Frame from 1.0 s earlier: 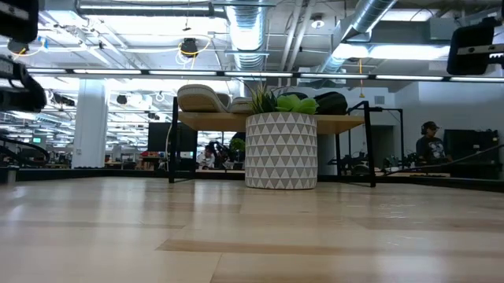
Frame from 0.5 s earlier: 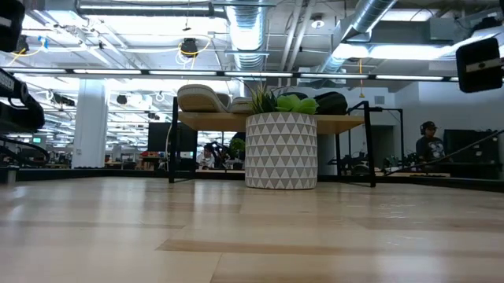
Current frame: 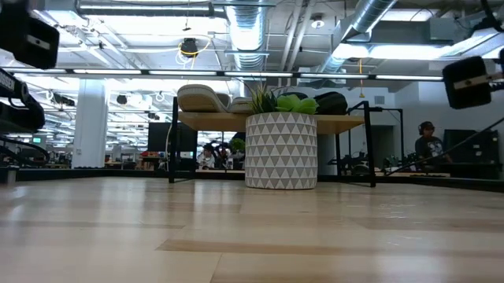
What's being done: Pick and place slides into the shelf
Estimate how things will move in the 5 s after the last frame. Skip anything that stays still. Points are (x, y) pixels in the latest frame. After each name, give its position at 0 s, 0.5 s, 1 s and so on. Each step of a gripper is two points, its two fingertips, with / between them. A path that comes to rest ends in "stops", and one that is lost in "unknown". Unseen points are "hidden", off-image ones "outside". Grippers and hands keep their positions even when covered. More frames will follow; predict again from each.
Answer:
robot's left gripper: outside (73, 18)/(48, 4) (106, 17)/(91, 2) (117, 44)/(99, 30) (119, 51)/(100, 37) (110, 16)/(88, 1) (98, 8)/outside (102, 16)/(81, 1) (115, 40)/(94, 26) (117, 53)/(98, 37) (118, 53)/(99, 38)
robot's right gripper: outside (427, 59)/(427, 59) (394, 76)/(394, 76) (393, 80)/(393, 80) (389, 73)/(389, 73) (395, 32)/(395, 32) (414, 32)/(414, 32) (425, 29)/(425, 29) stops

